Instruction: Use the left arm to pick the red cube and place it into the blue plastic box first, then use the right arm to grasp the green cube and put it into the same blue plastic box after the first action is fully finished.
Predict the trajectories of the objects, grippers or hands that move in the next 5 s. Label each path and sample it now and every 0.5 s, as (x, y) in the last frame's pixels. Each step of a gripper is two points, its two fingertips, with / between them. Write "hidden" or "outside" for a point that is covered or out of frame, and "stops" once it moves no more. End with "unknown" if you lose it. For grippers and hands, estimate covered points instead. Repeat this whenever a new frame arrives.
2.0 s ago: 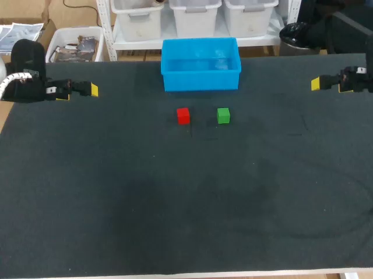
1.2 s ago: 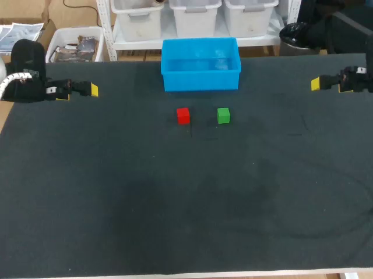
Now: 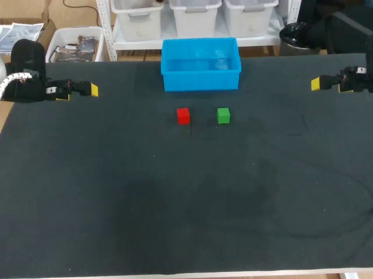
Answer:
left gripper: (97, 91)/(69, 97) (101, 92)/(73, 96) (125, 89)/(93, 92) (149, 85)/(113, 88) (168, 82)/(130, 85) (172, 83)/(133, 84) (178, 82)/(140, 82) (189, 79)/(151, 82) (194, 79)/(156, 83) (196, 82)/(158, 86) (197, 87)/(160, 90)

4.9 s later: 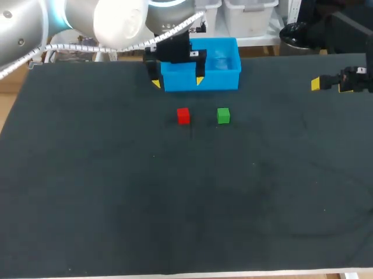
red cube: (184, 116) (184, 116) (184, 116) (184, 116) (184, 116) (182, 116) (180, 96) (179, 77) (180, 56) (184, 37) (186, 32)
left gripper: (198, 84)/(160, 88) (197, 97)/(162, 101) (197, 109)/(163, 113) (198, 117)/(165, 119) (198, 120)/(166, 122) (188, 121)/(175, 121) (187, 101)/(174, 101) (186, 83)/(173, 83) (188, 61)/(175, 62) (191, 41)/(178, 43) (194, 36)/(181, 39)

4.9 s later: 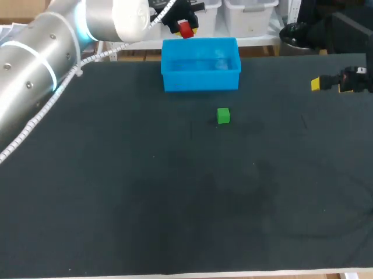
red cube: (186, 30) (185, 41) (188, 74) stops
left gripper: (194, 34)/(181, 37) (194, 43)/(181, 48) (196, 48)/(177, 55) (202, 37)/(173, 47) (201, 40)/(170, 45) (188, 68)/(160, 67) (176, 97)/(150, 89) (166, 112)/(143, 100) (159, 116)/(140, 99) (150, 115)/(134, 97) (140, 114)/(128, 96)

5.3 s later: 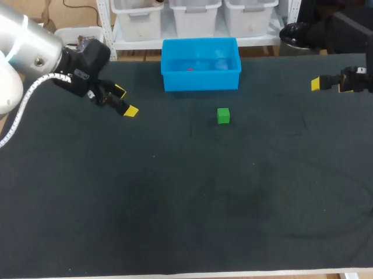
right gripper: (312, 85)/(339, 89) (312, 85)/(339, 89) (300, 82)/(328, 85) (270, 74)/(299, 75) (245, 69)/(277, 68) (230, 70)/(265, 69) (221, 72)/(258, 72) (216, 72)/(255, 70) (210, 68)/(249, 65) (210, 68)/(249, 65) (216, 73)/(255, 67)

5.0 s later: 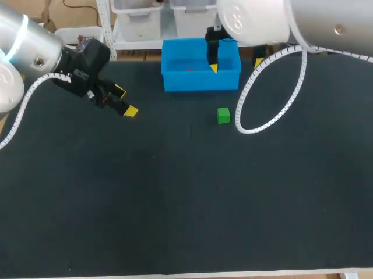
green cube: (223, 116) (223, 116) (223, 116) (223, 116) (223, 116) (223, 116) (224, 114) (224, 112) (227, 108) (235, 88) (235, 65)
right gripper: (216, 73)/(255, 67) (212, 79)/(251, 74) (207, 90)/(245, 85) (204, 101)/(241, 96) (206, 112)/(242, 109) (206, 115)/(241, 114) (211, 116)/(237, 115) (215, 117)/(234, 116) (221, 114)/(234, 114) (228, 96)/(241, 95) (228, 72)/(241, 71)

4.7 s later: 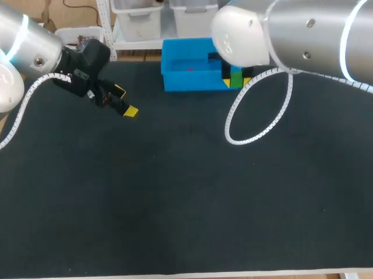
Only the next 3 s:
green cube: (236, 80) (234, 55) (232, 37) (228, 28) (224, 25) (222, 28) (219, 32)
right gripper: (230, 87)/(243, 86) (226, 62)/(240, 62) (223, 44)/(237, 43) (220, 36)/(233, 35) (216, 32)/(229, 31) (214, 35)/(227, 34) (212, 38)/(224, 37)

